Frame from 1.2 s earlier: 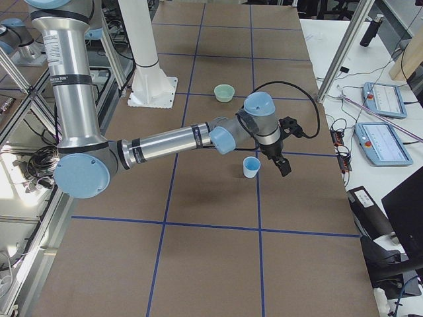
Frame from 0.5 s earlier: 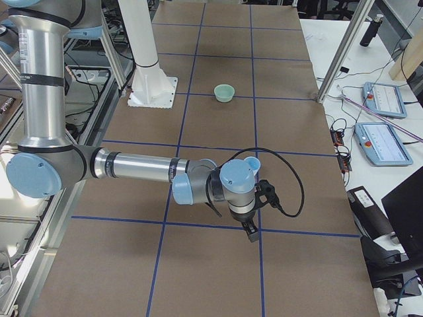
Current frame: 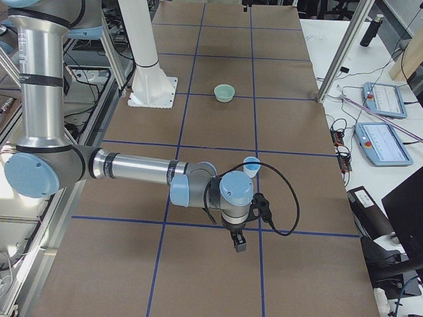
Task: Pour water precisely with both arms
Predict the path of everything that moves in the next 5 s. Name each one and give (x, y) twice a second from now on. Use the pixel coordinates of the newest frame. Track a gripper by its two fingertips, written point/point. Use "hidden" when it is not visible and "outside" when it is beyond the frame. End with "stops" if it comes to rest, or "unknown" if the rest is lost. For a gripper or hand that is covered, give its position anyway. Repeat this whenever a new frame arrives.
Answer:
pale green bowl: (224, 93) (224, 93) (224, 93) (224, 93) (224, 93) (224, 93) (226, 88) (229, 78) (233, 69) (234, 48) (234, 40)
robot's left gripper: (249, 10)/(244, 14) (243, 35)/(239, 41) (232, 58)/(229, 65) (224, 76)/(222, 84) (224, 82)/(223, 90) (225, 87)/(224, 91) (225, 89)/(225, 89) (230, 81)/(230, 81) (235, 63)/(235, 63) (238, 44)/(238, 44) (236, 34)/(236, 34)
robot's right gripper: (229, 221)/(237, 245) (233, 218)/(237, 243) (234, 215)/(238, 240) stops

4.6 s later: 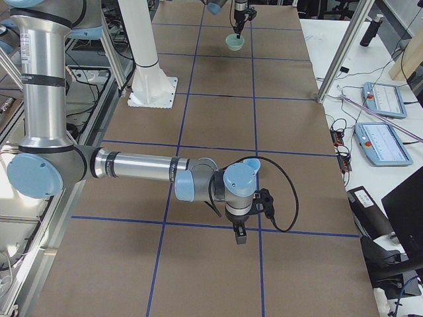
robot's left gripper: (238, 40)/(238, 40) (236, 34)/(235, 34) (236, 37)/(236, 37) (238, 35)/(236, 37) (247, 21)/(242, 26) (248, 3)/(245, 9) outside/(242, 3) outside outside stops
robot's right gripper: (234, 214)/(239, 238) (234, 213)/(239, 237) (235, 213)/(240, 237) (235, 213)/(240, 237) (235, 212)/(240, 236) (235, 213)/(240, 236) (235, 213)/(240, 236) (235, 213)/(240, 236) (235, 211)/(240, 235) (234, 209)/(240, 233) (235, 205)/(240, 227)

